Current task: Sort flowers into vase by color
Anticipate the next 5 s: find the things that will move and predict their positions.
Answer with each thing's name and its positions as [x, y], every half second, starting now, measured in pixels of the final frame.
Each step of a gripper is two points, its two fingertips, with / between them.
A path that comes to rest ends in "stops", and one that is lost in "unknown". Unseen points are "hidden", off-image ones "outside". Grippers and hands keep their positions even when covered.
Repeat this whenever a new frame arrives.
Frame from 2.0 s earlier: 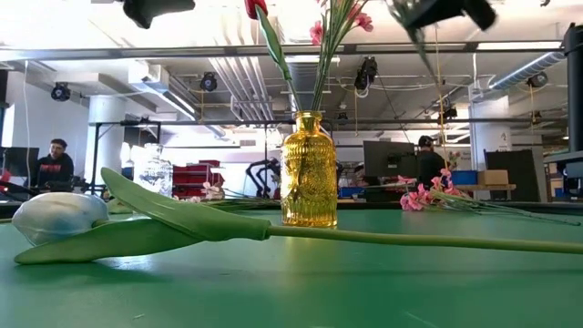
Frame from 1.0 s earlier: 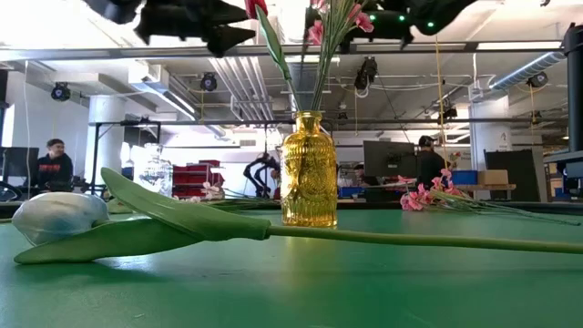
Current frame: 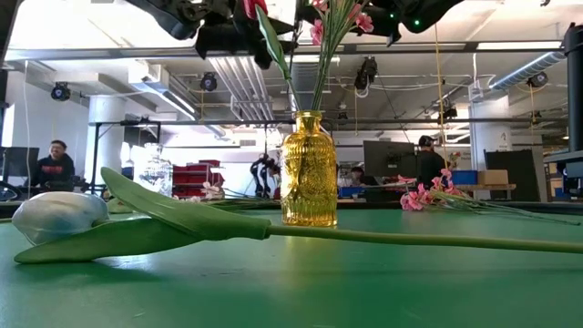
white blossom sprig: [298, 15] [296, 15] [292, 16] [251, 16] [214, 21] [193, 31] [180, 56] [178, 68] [173, 81] [170, 102] [170, 103]
robot's left gripper: [297, 42]/[292, 27] [299, 42]/[298, 36] [293, 41]/[293, 41] [246, 40]/[246, 40] [206, 49]/[206, 49] [187, 52]/[187, 52] [173, 79]/[173, 79] [171, 89]/[171, 89] [164, 96]/[167, 93] [148, 106]/[153, 100] [137, 93]/[144, 83]
robot's right gripper: [300, 19]/[300, 19] [298, 26]/[298, 27] [300, 25]/[300, 33] [309, 31]/[309, 44] [310, 38]/[310, 52] [311, 44]/[311, 58] [311, 46]/[311, 59] [310, 46]/[311, 59] [310, 46]/[311, 59] [311, 46]/[311, 60] [313, 59]/[316, 73]

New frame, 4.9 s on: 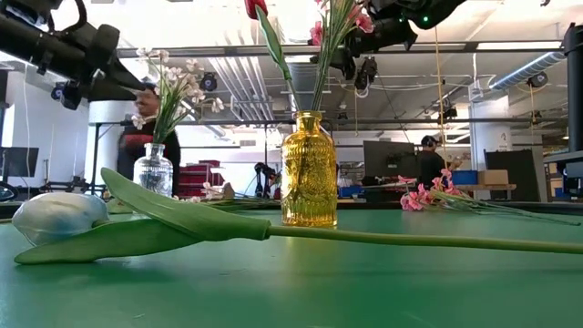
pink blossom sprig: [446, 198] [446, 198] [446, 198] [446, 198] [446, 198] [446, 198] [444, 197] [431, 190] [403, 106] [387, 28] [375, 20]
robot's left gripper: [137, 97]/[144, 88] [128, 81]/[135, 70] [127, 54]/[127, 38] stops
robot's right gripper: [311, 50]/[313, 64] [357, 112]/[370, 120] [422, 144]/[439, 147] [439, 173]/[460, 175] [447, 188]/[479, 188] [475, 207]/[507, 204] [476, 214]/[495, 213] [473, 209]/[475, 209] [409, 129]/[409, 129] [388, 32]/[388, 32] outside

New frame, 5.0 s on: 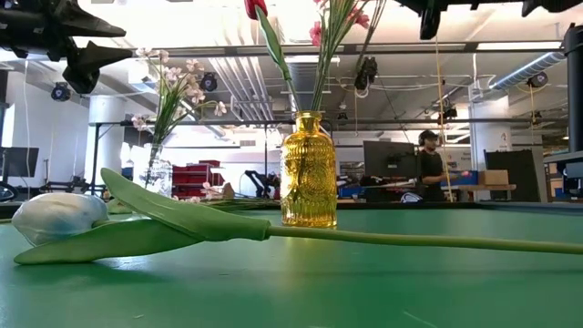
pink blossom sprig: [375, 20] [378, 31] [383, 27] [438, 15] [410, 9] [334, 20] [292, 30] [297, 35] stops
robot's left gripper: [131, 54]/[125, 36] [134, 10]/outside outside outside outside outside outside stops

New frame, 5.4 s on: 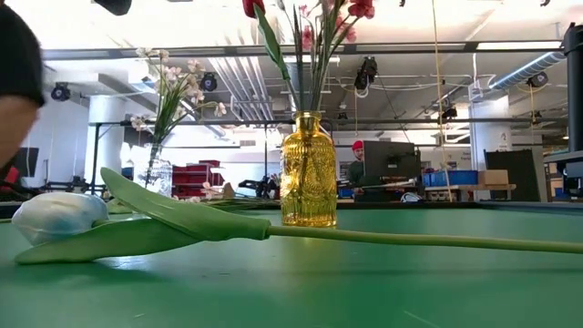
pink blossom sprig: [296, 38] [279, 43] [262, 47] stops
robot's left gripper: outside outside outside [109, 41]/[103, 15] [68, 117]/[75, 104] [58, 138]/[67, 130] [63, 155]/[80, 152] [61, 177]/[77, 181] outside/[8, 199] outside outside
robot's right gripper: outside outside/[301, 1] outside outside outside outside outside outside outside outside outside

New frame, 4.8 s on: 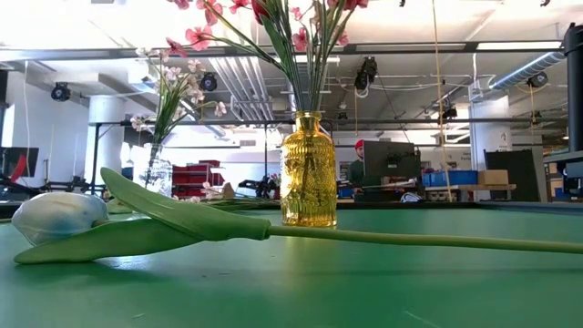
white tulip: hidden hidden hidden hidden [7, 190] hidden hidden hidden [169, 4] [172, 22] [162, 27]

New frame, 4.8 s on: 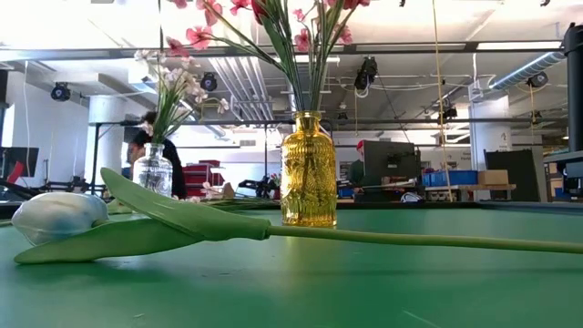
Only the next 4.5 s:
white tulip: [161, 26] [163, 30] [165, 34] [167, 38] [167, 46] [168, 53] [168, 59] [168, 66] [165, 69] [169, 90]
robot's left gripper: outside outside outside [175, 12]/[175, 12] [174, 28]/[174, 28] [171, 43]/[171, 43] [171, 51]/[171, 51] [171, 66]/[171, 66] [169, 66]/[169, 66] [165, 73]/[171, 69]

